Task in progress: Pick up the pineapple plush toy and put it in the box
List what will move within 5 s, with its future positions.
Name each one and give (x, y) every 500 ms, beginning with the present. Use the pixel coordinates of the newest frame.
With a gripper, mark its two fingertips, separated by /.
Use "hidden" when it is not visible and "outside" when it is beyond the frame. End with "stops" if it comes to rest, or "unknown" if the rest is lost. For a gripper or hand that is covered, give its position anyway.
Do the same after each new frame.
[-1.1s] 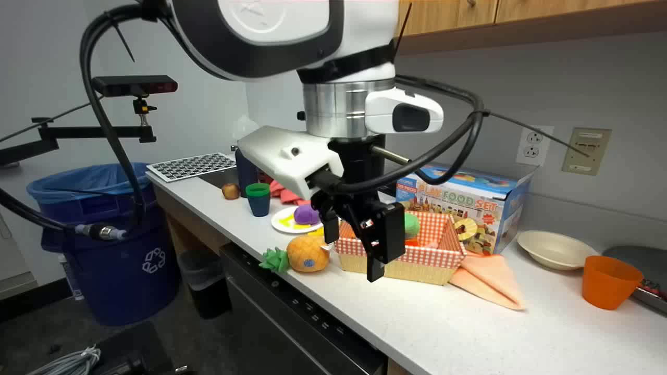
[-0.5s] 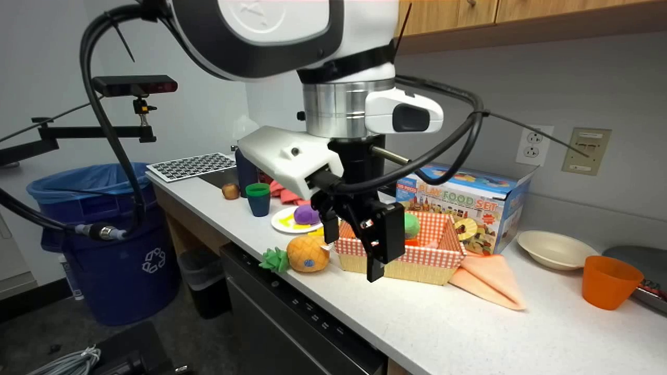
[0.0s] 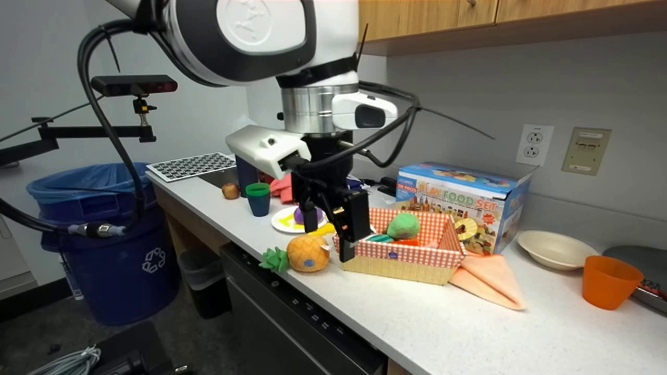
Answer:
pineapple plush toy: (298, 255) (298, 255) (300, 254) (295, 250) (294, 249) (291, 250) (295, 247) (302, 241) (323, 204) (366, 195) (389, 226)
gripper: (347, 260)/(313, 233) (330, 270)/(302, 248) (332, 271)/(308, 251) (323, 267)/(301, 245) (310, 254)/(290, 231) (313, 253)/(292, 232) (312, 257)/(291, 239) (318, 253)/(306, 246) (334, 197)/(328, 195) (385, 192)/(378, 192) (407, 226)/(400, 226)

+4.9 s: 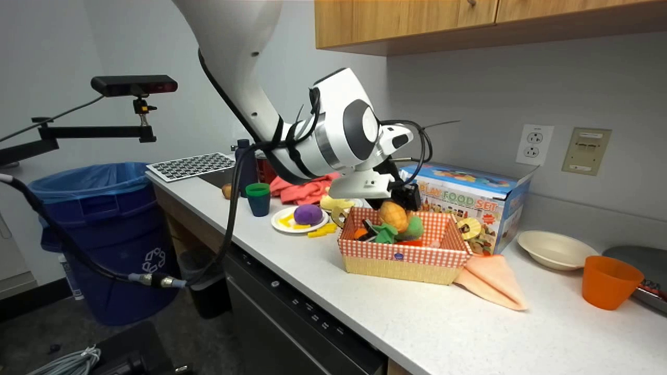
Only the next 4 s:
pineapple plush toy: (389, 222) (385, 233) (378, 231) stops
gripper: (404, 218)/(397, 217) (403, 239)/(391, 236) (397, 233)/(368, 225) (383, 196)/(352, 191) (366, 157)/(335, 157) (362, 150)/(331, 150) stops

